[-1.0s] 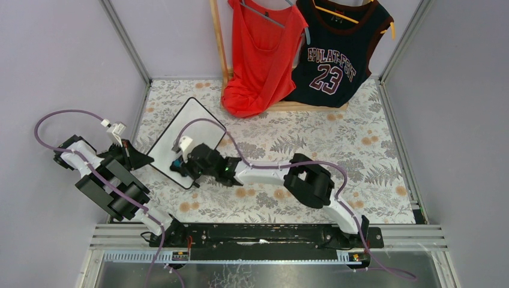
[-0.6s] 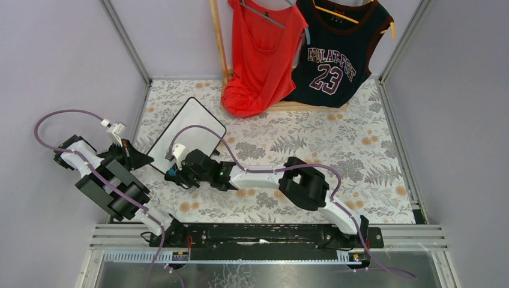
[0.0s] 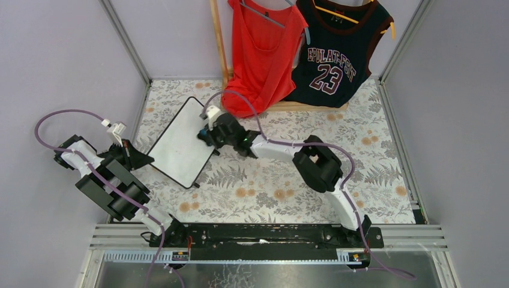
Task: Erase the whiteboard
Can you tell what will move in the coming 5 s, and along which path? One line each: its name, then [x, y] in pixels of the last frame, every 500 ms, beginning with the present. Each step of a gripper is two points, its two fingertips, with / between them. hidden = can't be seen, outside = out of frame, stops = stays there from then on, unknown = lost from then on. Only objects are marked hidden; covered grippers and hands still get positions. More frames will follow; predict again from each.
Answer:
blue eraser: [204, 135] hidden hidden [308, 180] [304, 183] [305, 184] [311, 180] stops
left gripper: [154, 159]/[154, 161] [154, 159]/[154, 161] [154, 159]/[154, 161] [154, 160]/[154, 162] [153, 162]/[153, 164] [152, 162]/[152, 165] [151, 161]/[151, 163] [149, 158]/[149, 161] [147, 155]/[146, 157] [143, 149]/[143, 152] [133, 134]/[129, 144]
right gripper: [203, 140]/[208, 131] [254, 142]/[258, 136] [293, 156]/[298, 153] [302, 178]/[311, 177] [299, 183]/[309, 180] [298, 185]/[310, 182] [299, 183]/[313, 179] stops

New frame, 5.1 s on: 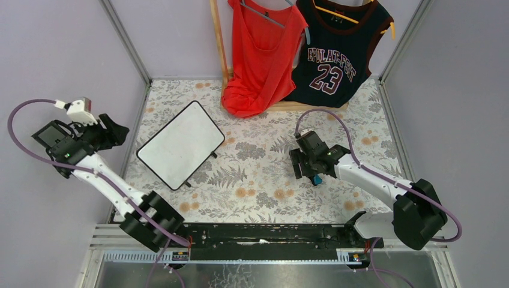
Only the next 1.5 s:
left gripper: [129, 128]/[124, 141] [147, 111]/[145, 125] [190, 108]/[186, 124] [243, 129]/[236, 145]

